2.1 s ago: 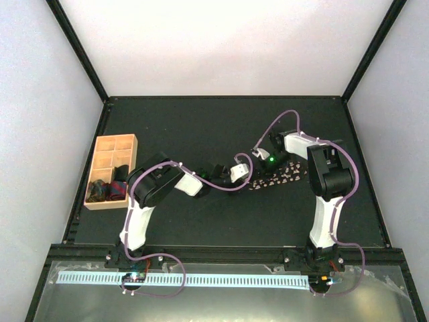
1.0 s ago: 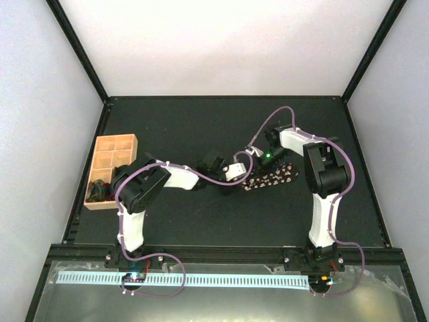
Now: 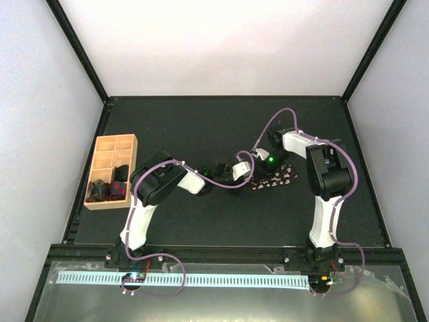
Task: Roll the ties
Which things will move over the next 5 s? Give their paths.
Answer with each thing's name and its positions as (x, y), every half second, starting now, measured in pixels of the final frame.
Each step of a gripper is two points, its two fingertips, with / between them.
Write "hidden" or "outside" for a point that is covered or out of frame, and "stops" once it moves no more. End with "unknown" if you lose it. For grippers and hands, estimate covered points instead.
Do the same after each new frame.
black floral tie: (269, 178) (263, 182) (263, 182) (264, 182) (265, 182) (262, 182) (258, 182) stops
left gripper: (248, 188)/(247, 178) (250, 185)/(249, 176) (250, 185)/(249, 176) (246, 188)/(246, 179) (239, 194)/(240, 183) (246, 190)/(246, 180) (251, 187)/(251, 178) (250, 187)/(250, 177) (243, 191)/(243, 180) (238, 193)/(238, 182) (247, 188)/(247, 177)

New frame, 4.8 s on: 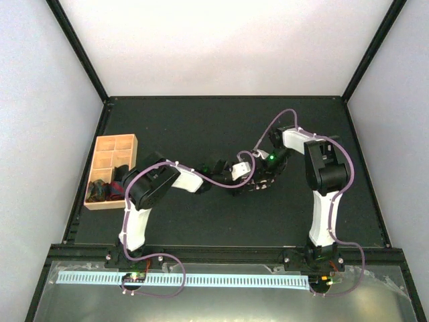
black floral tie: (257, 180) (253, 178) (253, 178) (255, 178) (255, 177) (249, 180) (245, 181) stops
left gripper: (245, 190)/(245, 178) (250, 185)/(249, 175) (250, 185)/(249, 176) (235, 194)/(236, 182) (245, 189)/(245, 177) (232, 195)/(233, 184) (232, 194)/(233, 183) (242, 188)/(242, 177) (245, 186)/(245, 176) stops
right gripper: (256, 174)/(263, 180) (257, 168)/(265, 173) (254, 169)/(262, 174) (257, 170)/(264, 175) (256, 170)/(263, 175) (250, 173)/(258, 177) (247, 173)/(254, 178) (248, 172)/(255, 177) (256, 167)/(262, 176) (252, 169)/(257, 178) (249, 171)/(253, 179)

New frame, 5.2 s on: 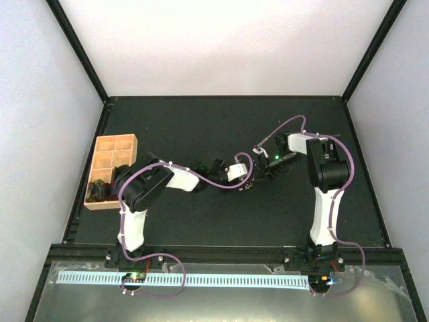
black floral tie: (244, 180) (244, 180) (244, 180) (245, 180) (246, 178) (243, 176) (241, 149) (237, 134) (232, 134) (228, 136) (227, 138)
left gripper: (245, 186)/(245, 176) (245, 186)/(245, 176) (245, 187)/(245, 176) (243, 188)/(244, 175) (240, 190)/(241, 176) (227, 188)/(231, 176) (213, 142)/(218, 134) (217, 132)/(218, 128) (224, 139)/(224, 129) (229, 141)/(229, 129) (232, 139)/(232, 134)
right gripper: (249, 172)/(252, 179) (249, 173)/(251, 179) (248, 174)/(251, 179) (248, 174)/(250, 178) (250, 174)/(251, 178) (249, 172)/(251, 176) (246, 145)/(247, 149) (243, 132)/(243, 136) (238, 131)/(238, 136) (234, 132)/(234, 137) (234, 133)/(234, 140)

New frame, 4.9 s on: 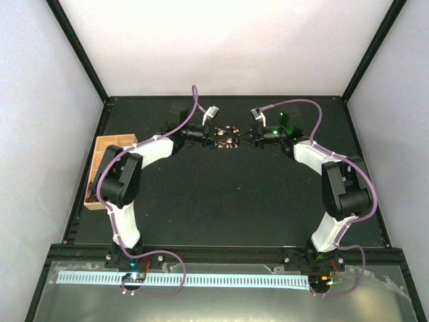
black floral tie: (227, 138) (227, 138) (208, 138) (127, 140) (96, 158) (97, 171) (100, 174) (101, 173) (101, 172) (105, 169) (109, 167)
wooden compartment box: (111, 171) (111, 171) (111, 171) (111, 171) (111, 171) (111, 171) (111, 171) (111, 171) (111, 170) (115, 167) (120, 165)
red and navy rolled tie: hidden hidden hidden (117, 191) (117, 191) (117, 191) (117, 191) (117, 191) (117, 189) (120, 186) (124, 184)
black rolled tie: hidden hidden (121, 173) (121, 173) (121, 173) (121, 173) (121, 173) (121, 173) (120, 172) (123, 169) (129, 167)
dark green patterned rolled tie: (98, 191) (98, 191) hidden (98, 191) (98, 191) (98, 191) (98, 191) (98, 191) (98, 189) (101, 186) (106, 183)
left gripper: (232, 139)/(232, 134) (232, 140)/(232, 134) (213, 140)/(213, 135) (132, 143)/(133, 137) (100, 162)/(101, 156) (100, 176)/(101, 170) (102, 179)/(103, 173) (102, 179)/(104, 173) (103, 178)/(104, 172) (107, 175)/(108, 169) (111, 173)/(113, 167)
right gripper: (233, 133)/(233, 139) (235, 132)/(236, 142) (239, 133)/(244, 144) (240, 144)/(246, 153) (240, 150)/(247, 158) (240, 152)/(248, 161) (241, 153)/(248, 162) (241, 155)/(248, 163) (243, 157)/(250, 166) stops

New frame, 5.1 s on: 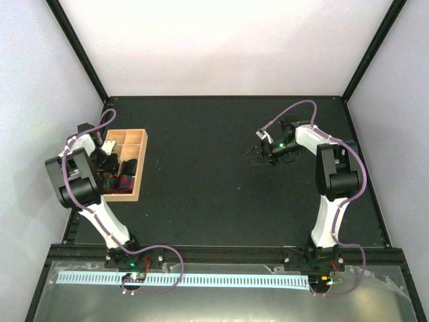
left gripper: (112, 173)/(113, 167) (113, 172)/(114, 165) (114, 172)/(115, 164) (115, 171)/(116, 163) (113, 170)/(115, 162) (114, 172)/(115, 164) (112, 173)/(114, 165) (113, 172)/(114, 164) (115, 170)/(116, 162) (115, 168)/(117, 160) (114, 164)/(116, 156)

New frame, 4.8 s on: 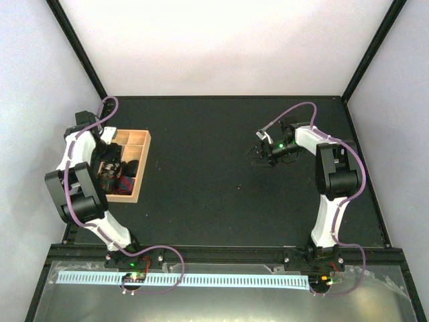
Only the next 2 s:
left gripper: (115, 162)/(117, 154) (113, 166)/(115, 159) (112, 147)/(114, 139) (111, 123)/(113, 114) (113, 109)/(115, 100)
right gripper: (244, 156)/(251, 166) (244, 157)/(251, 167) (256, 143)/(263, 152) (270, 126)/(276, 134) (283, 115)/(288, 122)

